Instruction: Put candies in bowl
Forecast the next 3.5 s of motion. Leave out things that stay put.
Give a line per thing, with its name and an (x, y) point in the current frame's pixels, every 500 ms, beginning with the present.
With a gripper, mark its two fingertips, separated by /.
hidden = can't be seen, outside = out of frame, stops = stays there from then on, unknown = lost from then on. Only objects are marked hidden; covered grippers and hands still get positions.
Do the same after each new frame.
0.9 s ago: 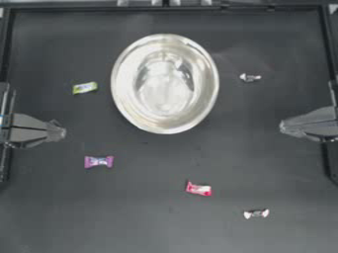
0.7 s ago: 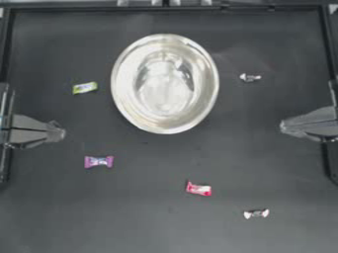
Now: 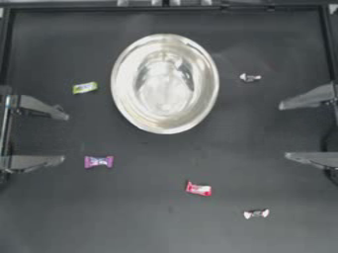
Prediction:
left gripper: (68, 117)/(64, 158) (53, 81)/(61, 115) (51, 64)/(62, 95) (63, 62)/(72, 93) (76, 65)/(83, 94) (82, 69)/(87, 96) (85, 73)/(89, 96) (86, 80)/(89, 92)

